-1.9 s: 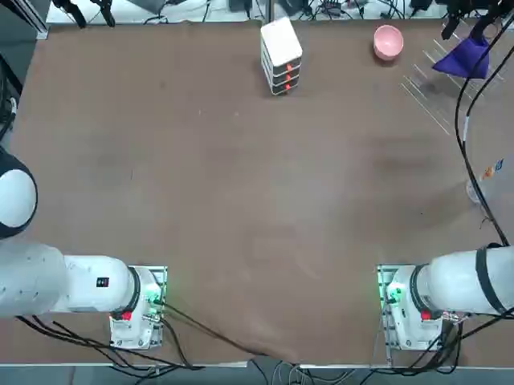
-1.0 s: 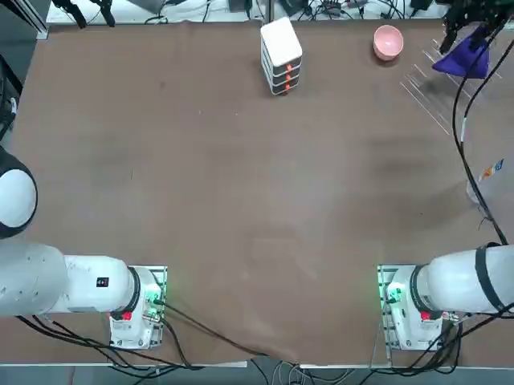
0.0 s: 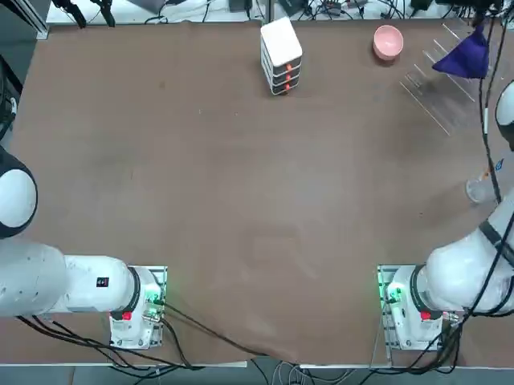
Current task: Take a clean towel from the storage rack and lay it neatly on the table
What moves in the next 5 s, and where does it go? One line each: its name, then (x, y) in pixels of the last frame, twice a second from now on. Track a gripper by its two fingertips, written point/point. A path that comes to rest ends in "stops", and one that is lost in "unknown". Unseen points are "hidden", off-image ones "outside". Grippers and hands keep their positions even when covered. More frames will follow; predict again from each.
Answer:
purple towel: (466, 59) (466, 59) (466, 59) (466, 59) (466, 59) (463, 54) (441, 53) (406, 75) (381, 98) (364, 111) (386, 127)
right gripper: (475, 26)/(478, 24) (487, 37)/(482, 22) (485, 35)/(480, 24) (482, 34)/(479, 27) (479, 32)/(477, 30) (474, 24)/(471, 22) (454, 24)/(452, 22) (420, 44)/(417, 43) (388, 73)/(385, 71) (373, 87)/(369, 86) (402, 103)/(398, 101)

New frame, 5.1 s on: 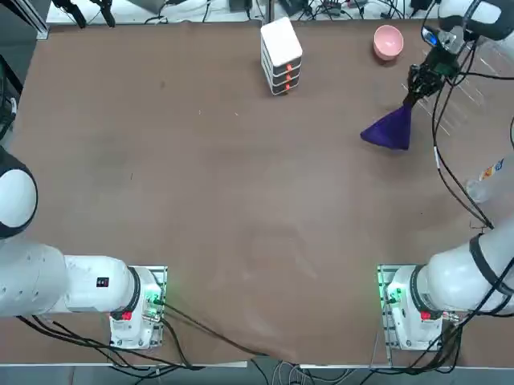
right gripper: (409, 107)/(405, 105) (410, 111)/(406, 110) (414, 107)/(410, 105) (412, 107)/(405, 105) (426, 83)/(406, 79) (424, 90)/(406, 86) (422, 102)/(408, 99) (422, 103)/(411, 99) (418, 105)/(409, 101) stops

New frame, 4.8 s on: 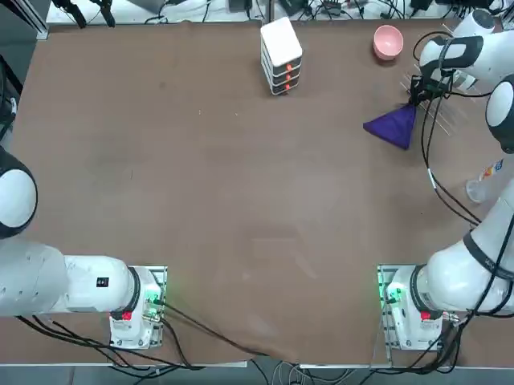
purple towel: (395, 127) (395, 127) (395, 126) (394, 128) (391, 130) (389, 134) (388, 139) (389, 145) stops
right gripper: (414, 106)/(410, 103) (414, 104)/(410, 102) (416, 100)/(412, 98) (410, 108)/(406, 107) (403, 133)/(399, 132) (398, 152)/(394, 150) (396, 166)/(392, 164) (397, 168)/(391, 167) (404, 149)/(389, 146) (397, 137)/(381, 135) (385, 130)/(371, 128)

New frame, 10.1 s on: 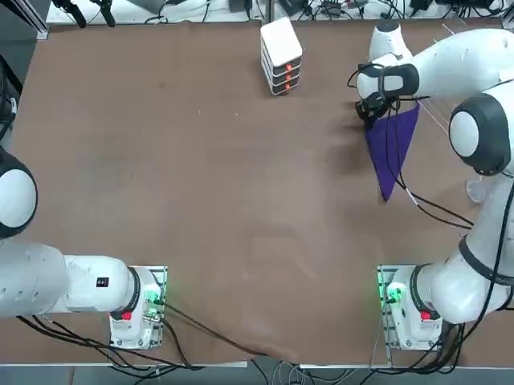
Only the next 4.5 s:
purple towel: (390, 146) (390, 146) (391, 147) (392, 148) (400, 153) (409, 160) stops
right gripper: (370, 128)/(367, 128) (371, 126)/(368, 126) (394, 132)/(390, 132) (416, 139)/(413, 138) (441, 154)/(438, 154) (458, 171)/(454, 171) (462, 173)/(444, 168) (467, 156)/(442, 160) (460, 101)/(433, 103) (456, 74)/(428, 75)

